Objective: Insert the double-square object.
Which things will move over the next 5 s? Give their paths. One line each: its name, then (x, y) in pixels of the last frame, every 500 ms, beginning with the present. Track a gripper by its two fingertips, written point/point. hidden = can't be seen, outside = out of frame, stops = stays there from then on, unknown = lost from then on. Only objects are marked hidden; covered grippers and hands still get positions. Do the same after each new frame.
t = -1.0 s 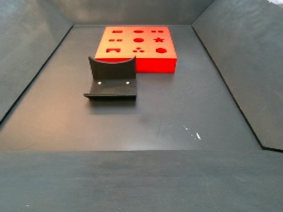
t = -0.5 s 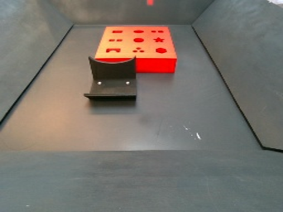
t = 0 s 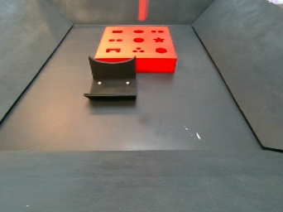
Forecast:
red double-square peg: (143, 2) (132, 8) (128, 10) (126, 13) (120, 13) (120, 16) (118, 19) (116, 21) (115, 23) (116, 24) (117, 30)
robot gripper: outside outside (131, 3)/(125, 1) (129, 6)/(125, 3) (122, 7)/(119, 3) (119, 11)/(120, 7) (117, 13)/(119, 10) (115, 15)/(117, 12) (113, 16)/(115, 13) (115, 18)/(116, 15) (116, 25)/(117, 21)

